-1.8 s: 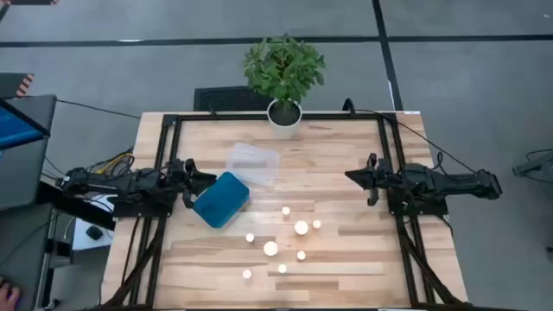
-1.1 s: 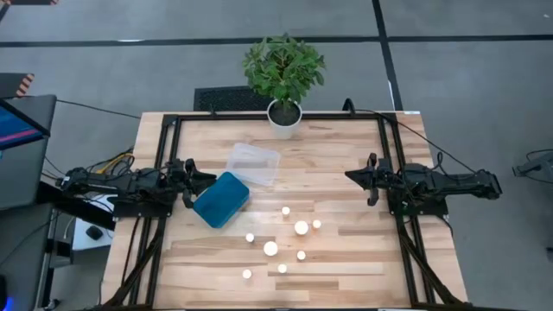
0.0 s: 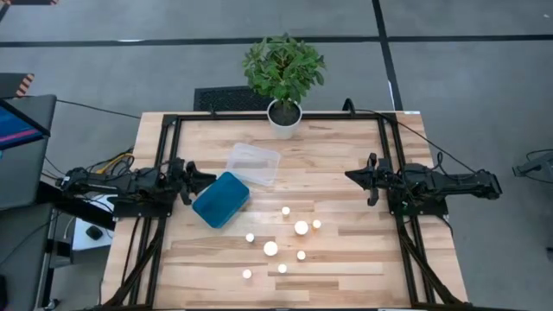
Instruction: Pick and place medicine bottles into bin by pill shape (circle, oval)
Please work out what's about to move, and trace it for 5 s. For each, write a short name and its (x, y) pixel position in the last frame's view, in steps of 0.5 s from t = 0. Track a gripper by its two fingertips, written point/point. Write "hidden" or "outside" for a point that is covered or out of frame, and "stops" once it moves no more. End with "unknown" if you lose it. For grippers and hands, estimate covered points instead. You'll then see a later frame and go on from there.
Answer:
robot's left gripper: (216, 177)/(216, 179) (215, 170)/(215, 171) (209, 159)/(208, 161) (192, 144)/(184, 148) (230, 176)/(228, 185) (247, 219)/(245, 232) (253, 224)/(250, 238) (253, 228)/(251, 241) (257, 228)/(255, 241) (257, 235)/(254, 248) (254, 232)/(251, 245)
robot's right gripper: (345, 174)/(345, 173) (345, 174)/(345, 173) (350, 167)/(349, 166) (365, 156)/(362, 151) (375, 148)/(374, 137) (370, 150)/(369, 140) stops

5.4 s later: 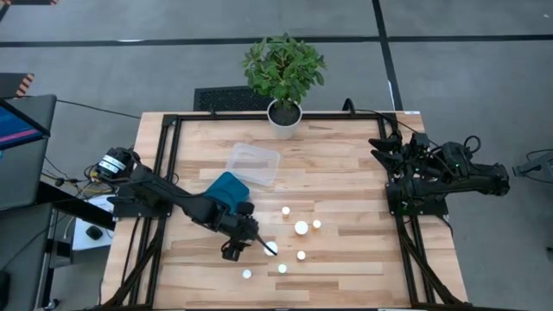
robot's left gripper: (254, 231)/(251, 244) (254, 232)/(250, 243) (253, 234)/(252, 240) (254, 217)/(254, 224) (224, 179)/(227, 184) (228, 182)/(231, 188) (227, 183)/(230, 188) (229, 184)/(231, 190) (229, 185)/(231, 190) (229, 184)/(232, 190) (229, 180)/(235, 192)

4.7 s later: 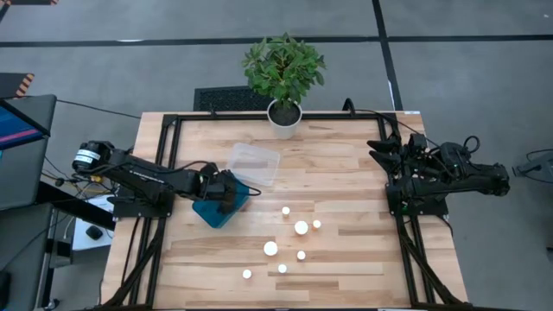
large white-capped medicine bottle: (270, 249) (270, 249) (270, 249) (270, 249) (270, 249) (270, 249) (270, 249) (270, 249) (272, 249) (258, 227) (239, 203)
robot's left gripper: (229, 183)/(234, 192) (228, 178)/(234, 191) (248, 186)/(251, 202) (265, 208)/(265, 231) (274, 232)/(272, 253) (276, 236)/(273, 257) (276, 238)/(272, 258) (275, 239)/(271, 259) (274, 242)/(272, 254) (271, 225)/(273, 238) (224, 186)/(232, 197)

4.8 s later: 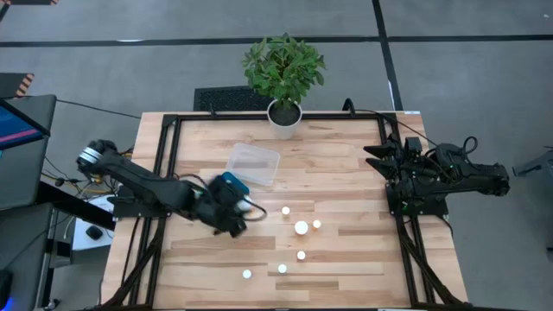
large white-capped medicine bottle: (243, 205) (234, 202) (226, 198) (217, 195) stops
robot's left gripper: (243, 198)/(249, 209) (215, 189)/(224, 199) (214, 190)/(223, 198) (214, 190)/(223, 198) (217, 191)/(226, 198) (217, 190)/(226, 198) (215, 192)/(224, 199) (215, 191)/(224, 198) stops

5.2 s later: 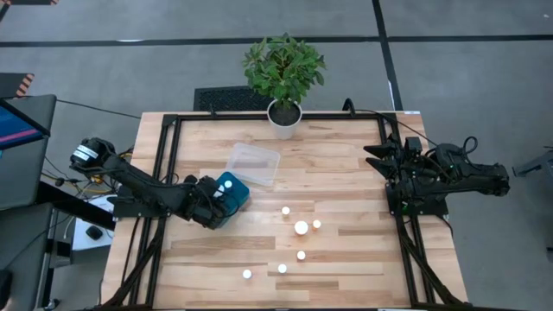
robot's left gripper: (214, 187)/(223, 195) (215, 190)/(224, 197) (215, 193)/(227, 203) (218, 193)/(231, 205) (217, 191)/(229, 205) (237, 188)/(247, 204) (281, 192)/(286, 211) (306, 196)/(308, 217) (305, 199)/(307, 219) (301, 204)/(303, 224) (305, 212)/(305, 232)

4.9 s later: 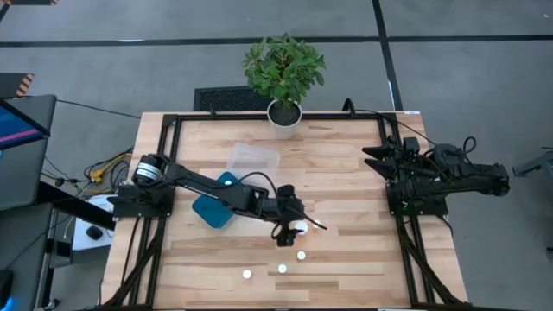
robot's left gripper: (302, 210)/(303, 230) (308, 213)/(308, 233) (308, 215)/(307, 236) (309, 219)/(305, 239) (306, 216)/(303, 236) (306, 218)/(302, 238) (305, 219)/(302, 237) (305, 219)/(301, 237) (308, 224)/(304, 241) (306, 223)/(303, 240) (305, 224)/(303, 235)

